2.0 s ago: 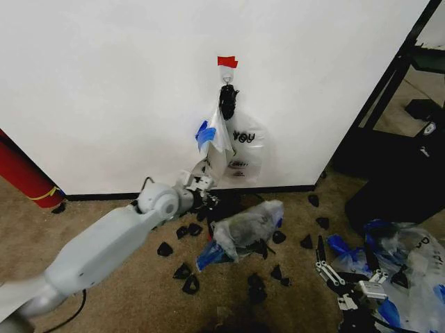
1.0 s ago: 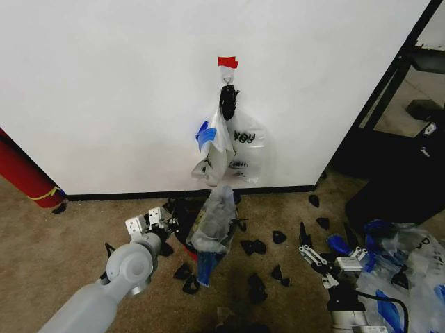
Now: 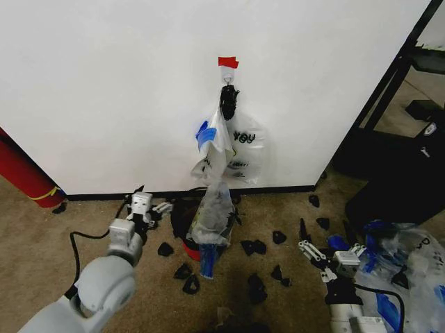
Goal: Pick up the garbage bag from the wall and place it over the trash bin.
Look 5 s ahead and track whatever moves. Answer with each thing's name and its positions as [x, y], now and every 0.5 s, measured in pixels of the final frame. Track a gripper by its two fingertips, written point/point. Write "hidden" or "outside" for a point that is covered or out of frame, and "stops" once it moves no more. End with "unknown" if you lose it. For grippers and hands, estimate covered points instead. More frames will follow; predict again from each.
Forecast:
robot's left gripper: [144, 188]/[169, 192] [212, 189]/[231, 213] [225, 195]/[241, 218] [214, 195]/[227, 218] [194, 184]/[208, 203] [176, 179]/[193, 199] [156, 173]/[180, 191] [155, 182]/[184, 200] [157, 185]/[185, 202] stops
robot's right gripper: [340, 222]/[304, 222] [355, 225]/[318, 219] [354, 225]/[317, 219] [355, 223]/[318, 217] [348, 219]/[312, 215] [340, 218]/[305, 214] [292, 213]/[265, 211] [252, 205]/[228, 207] [245, 213]/[221, 212] [242, 219]/[219, 218] [236, 220]/[221, 218]

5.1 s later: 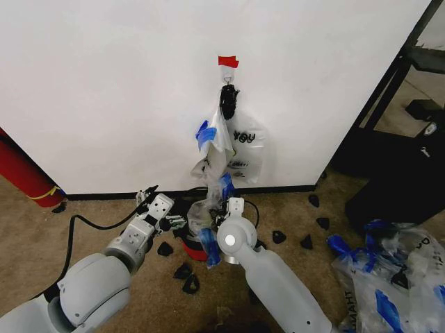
clear plastic bag with blue handles: [210, 216] [209, 216] [207, 215] [203, 212] [198, 217] [206, 224] [214, 223] [214, 222] [215, 219] stops
black mesh trash bin with red base: [203, 224] [203, 223] [199, 221] [192, 210] [187, 213] [196, 219] [205, 218] stops
robot's left gripper: [157, 187]/[185, 205] [158, 188]/[186, 205] [160, 188]/[187, 206] [165, 177]/[195, 196] [186, 165]/[216, 184] [206, 168]/[236, 186] [233, 173]/[258, 190] [222, 173]/[241, 185] [225, 179]/[229, 182] [216, 172]/[216, 172] [187, 165]/[187, 165]
robot's right gripper: [235, 219]/[222, 218] [230, 216]/[229, 215] [223, 214]/[223, 214] [220, 204]/[220, 204] [215, 202]/[215, 202] [228, 209]/[228, 209] [237, 205]/[237, 205] [236, 202]/[235, 202] [236, 202]/[236, 202] [237, 203]/[236, 203] [238, 206]/[238, 206]

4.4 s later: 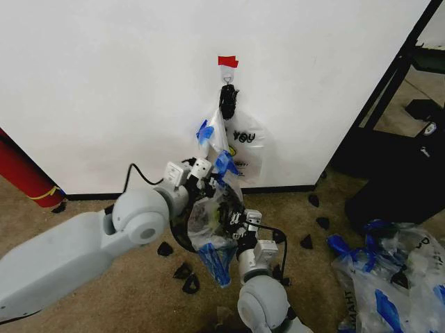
clear plastic bag with blue handles: [216, 217] [214, 217] [212, 216] [211, 216] [212, 215] [213, 213] [212, 212] [210, 205] stops
robot's left gripper: [219, 175]/[220, 175] [193, 167]/[194, 167] [173, 166]/[178, 169] [186, 172]/[207, 185] [197, 194]/[223, 205] [199, 203]/[217, 211] [200, 205]/[204, 206] [189, 195]/[190, 195] [162, 201]/[162, 201] [157, 209]/[157, 209] [160, 220]/[160, 220]

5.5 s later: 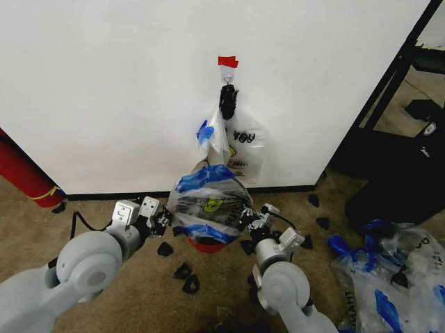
clear plastic bag with blue handles: [209, 204] [218, 203] [218, 202] [216, 200] [215, 199] [219, 200] [225, 204] [225, 206] [225, 208] [224, 211] [216, 217]
black mesh trash bin with red base: [212, 214] [221, 216] [220, 214] [220, 214] [219, 212] [220, 212] [225, 210] [226, 211] [226, 212] [225, 213] [219, 216]
robot's left gripper: [163, 212]/[171, 215] [158, 195]/[182, 209] [201, 213]/[226, 239] [200, 212]/[221, 228] [206, 221]/[214, 227] [214, 227]/[214, 227] [218, 238]/[218, 238] [210, 249]/[210, 250] [202, 254]/[209, 261] [199, 226]/[223, 244] [195, 180]/[221, 196]
robot's right gripper: [244, 201]/[244, 201] [255, 204]/[254, 204] [254, 202]/[254, 202] [251, 202]/[251, 202] [251, 200]/[251, 200] [250, 201]/[250, 201] [254, 201]/[254, 200] [250, 199]/[250, 199] [254, 197]/[254, 197] [258, 203]/[258, 203] [248, 208]/[248, 208]

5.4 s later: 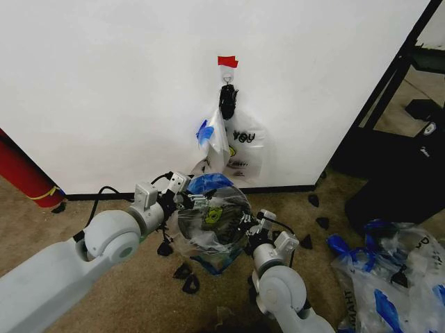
clear plastic bag with blue handles: [210, 222] [210, 221] [209, 221] [208, 220] [203, 222] [201, 222] [200, 222] [199, 221] [204, 214] [213, 207] [215, 206]
black mesh trash bin with red base: [214, 219] [213, 219] [213, 219] [209, 222] [204, 227] [202, 224] [202, 221] [202, 219] [208, 212] [216, 206] [217, 205]
robot's left gripper: [194, 177]/[215, 189] [192, 178]/[204, 185] [194, 179]/[194, 180] [193, 165]/[193, 166] [198, 168]/[198, 168] [186, 173]/[186, 173] [176, 172]/[181, 173] [150, 167]/[166, 173] [137, 151]/[163, 158] [195, 184]/[208, 189] [205, 199]/[205, 199]
robot's right gripper: [244, 208]/[244, 208] [241, 208]/[241, 208] [241, 208]/[241, 208] [240, 212]/[240, 212] [235, 212]/[234, 212] [234, 205]/[234, 205] [235, 203]/[235, 203] [235, 205]/[235, 205] [239, 201]/[239, 201] [246, 195]/[246, 195] [247, 193]/[246, 193]

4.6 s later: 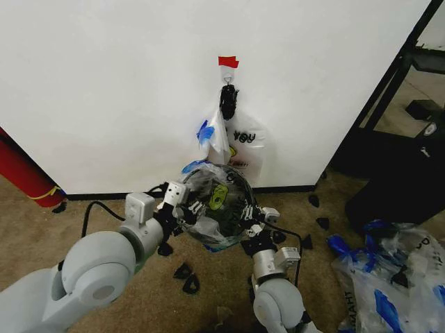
clear plastic bag with blue handles: [215, 206] [214, 207] [210, 210] [205, 210] [202, 211] [202, 212] [204, 211] [204, 211] [202, 212] stops
black mesh trash bin with red base: [218, 205] [216, 206] [212, 209] [208, 210] [205, 210] [205, 210] [207, 208] [207, 208] [206, 209] stops
robot's left gripper: [199, 192]/[208, 195] [205, 199]/[206, 199] [211, 209]/[211, 209] [216, 205]/[217, 205] [218, 207]/[218, 207] [219, 209]/[219, 209] [215, 206]/[215, 206] [213, 191]/[213, 191] [219, 190]/[219, 190] [221, 193]/[222, 193] [219, 196]/[219, 196]
robot's right gripper: [247, 193]/[247, 193] [246, 193]/[246, 193] [242, 195]/[242, 195] [240, 195]/[240, 195] [237, 194]/[237, 194] [233, 195]/[233, 195] [239, 193]/[238, 193] [236, 194]/[235, 194] [235, 194]/[235, 194] stops

